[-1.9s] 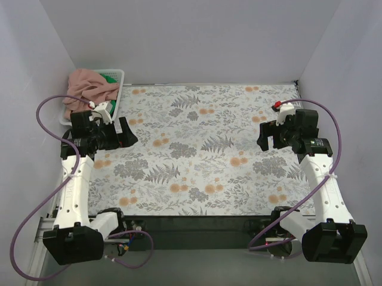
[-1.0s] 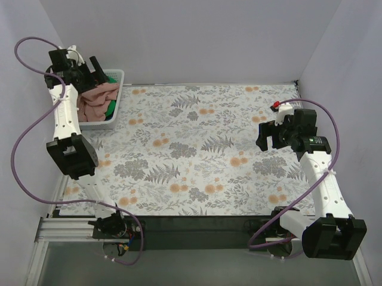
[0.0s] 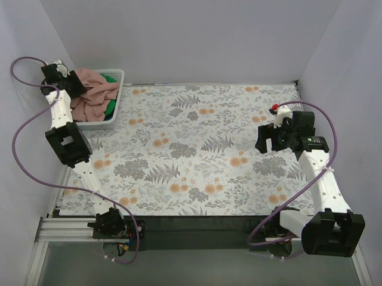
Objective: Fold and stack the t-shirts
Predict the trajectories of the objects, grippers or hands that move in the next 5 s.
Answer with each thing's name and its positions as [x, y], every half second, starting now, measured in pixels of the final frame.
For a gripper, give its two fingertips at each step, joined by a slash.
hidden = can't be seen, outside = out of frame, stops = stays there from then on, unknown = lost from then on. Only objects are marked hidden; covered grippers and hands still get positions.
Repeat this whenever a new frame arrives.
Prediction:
pink t-shirt: [90, 95] [87, 88] [98, 87] [131, 92] [165, 117] [185, 138] [186, 138] [186, 138] [186, 138] [185, 138] [182, 138]
robot's left gripper: [79, 94]/[87, 90] [80, 73]/[81, 73] [75, 20]/[76, 20] outside [167, 85]/[170, 84] [159, 124]/[173, 125] [149, 157]/[162, 159] [145, 164]/[158, 166] [150, 158]/[161, 159] [156, 157]/[158, 157] [149, 151]/[150, 151]
robot's right gripper: [256, 145]/[274, 140] [256, 145]/[274, 140] [257, 145]/[275, 139] [258, 144]/[276, 139] [259, 144]/[277, 139] [250, 146]/[267, 140] [212, 149]/[222, 139] [198, 153]/[204, 144] [198, 158]/[205, 149] [202, 155]/[208, 147] [206, 149]/[206, 149]

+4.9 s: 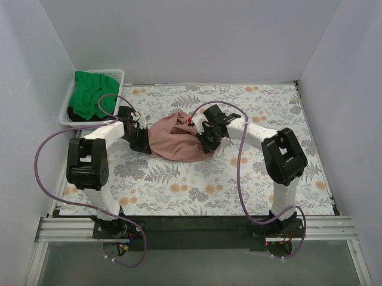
pink t-shirt: [182, 138] [181, 138] [181, 138] [179, 136] [178, 135] [186, 135] [193, 135] [199, 136] [199, 139] [192, 130] [188, 125]
robot's left gripper: [150, 153]/[151, 153] [148, 150]/[149, 150] [149, 152]/[150, 152] [149, 151]/[150, 151] [145, 149]/[154, 149] [146, 156]/[155, 157] [144, 153]/[152, 154] [137, 131]/[138, 131] [120, 129]/[121, 129] [118, 97]/[128, 96] [124, 129]/[138, 128]
robot's right gripper: [205, 152]/[205, 152] [202, 146]/[204, 143] [193, 159]/[199, 152] [193, 154]/[193, 154] [205, 129]/[205, 129] [224, 111]/[224, 111] [236, 115]/[236, 115] [256, 110]/[256, 110] [273, 112]/[273, 112] [258, 98]/[265, 96] [255, 140]/[258, 140]

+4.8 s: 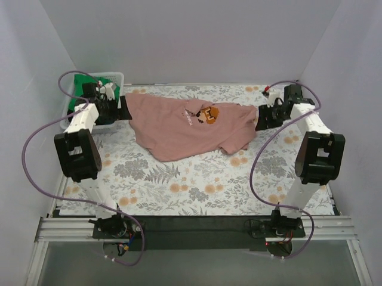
pink t-shirt: [188, 125] [188, 125] [188, 125] [188, 125] [189, 125] [191, 126] [193, 126] [193, 126] [193, 127] [193, 129] [195, 130]
white laundry basket: [93, 102] [95, 113] [95, 118] [90, 112] [87, 105] stops
green t-shirt: [93, 97] [93, 109] [92, 115] [89, 108] [87, 101] stops
black garment: [90, 116] [94, 129] [95, 135] [87, 128] [80, 120] stops
robot's left gripper: [117, 120]/[132, 118] [129, 138]/[143, 136] [127, 140]/[141, 138] [109, 127]/[112, 127] [92, 127]/[110, 126] [122, 121]/[136, 126] [154, 162]/[164, 171] [160, 161]/[162, 163] [158, 158]/[165, 165] [158, 163]/[159, 164] [165, 140]/[167, 142]
robot's right gripper: [255, 129]/[262, 127] [249, 148]/[254, 148] [246, 149]/[246, 149] [247, 148]/[247, 148] [248, 146]/[248, 146] [254, 136]/[254, 136] [263, 143]/[263, 143] [269, 147]/[269, 147] [270, 147]/[270, 147] [272, 148]/[272, 148] [274, 132]/[274, 132]

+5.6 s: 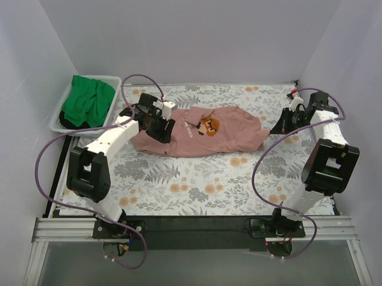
pink t-shirt: [196, 130] [196, 130] [198, 127] [205, 104] [198, 117] [199, 154] [211, 160] [204, 156] [201, 154] stops
robot's left gripper: [161, 136]/[169, 141] [164, 149]/[168, 151] [157, 128]/[158, 128] [128, 76]/[130, 76] [18, 66]/[21, 66] [82, 76]/[84, 76] [135, 101]/[136, 101] [142, 98]/[143, 98] [126, 102]/[141, 103] [140, 131]/[150, 132] [144, 138]/[154, 138]
robot's right gripper: [271, 132]/[271, 132] [270, 133]/[270, 133] [278, 120]/[278, 120] [320, 69]/[320, 69] [354, 60]/[354, 60] [354, 56]/[354, 56] [280, 82]/[280, 82] [264, 77]/[264, 77] [252, 86]/[266, 82] [254, 126]/[258, 125] [240, 106]/[248, 106]

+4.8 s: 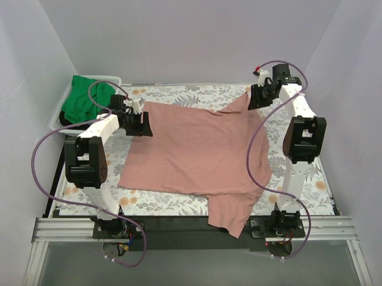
pink t-shirt: [201, 154] [201, 154] [201, 154] [201, 154] [201, 154] [201, 154] [201, 153] [201, 153] [201, 153] [205, 147] [206, 142]
robot's left gripper: [142, 135]/[153, 135] [144, 140]/[154, 139] [144, 141]/[154, 140] [144, 141]/[154, 140] [144, 142]/[154, 141] [144, 143]/[154, 142] [144, 144]/[154, 143] [144, 118]/[155, 117] [146, 126]/[156, 124] [145, 124]/[156, 122] [146, 119]/[158, 116]
robot's right gripper: [248, 109]/[253, 108] [236, 107]/[244, 108] [235, 107]/[242, 108] [237, 110]/[241, 111] [238, 111]/[238, 111] [233, 99]/[233, 99] [225, 89]/[232, 90] [243, 100]/[251, 98] [250, 125]/[256, 123] [252, 112]/[257, 110] [248, 105]/[262, 99]

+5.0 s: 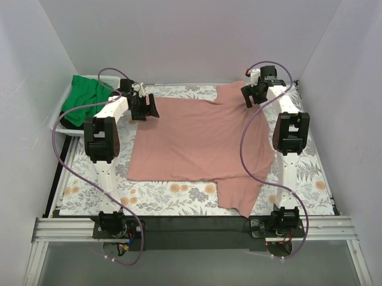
robot's left gripper: [146, 119]/[158, 116] [139, 123]/[152, 126] [133, 153]/[147, 160] [140, 129]/[153, 130] [151, 127]/[158, 125] [151, 124]/[158, 122] [149, 120]/[160, 117] [141, 136]/[154, 139] [139, 156]/[151, 161] [137, 160]/[148, 165] [137, 164]/[139, 168]
robot's right gripper: [248, 105]/[262, 99] [258, 125]/[272, 116] [260, 181]/[271, 175] [256, 119]/[263, 117] [249, 119]/[254, 118] [249, 113]/[254, 112] [246, 112]/[259, 107] [249, 159]/[256, 147] [255, 189]/[258, 177] [256, 185]/[257, 181] [257, 182]/[257, 182]

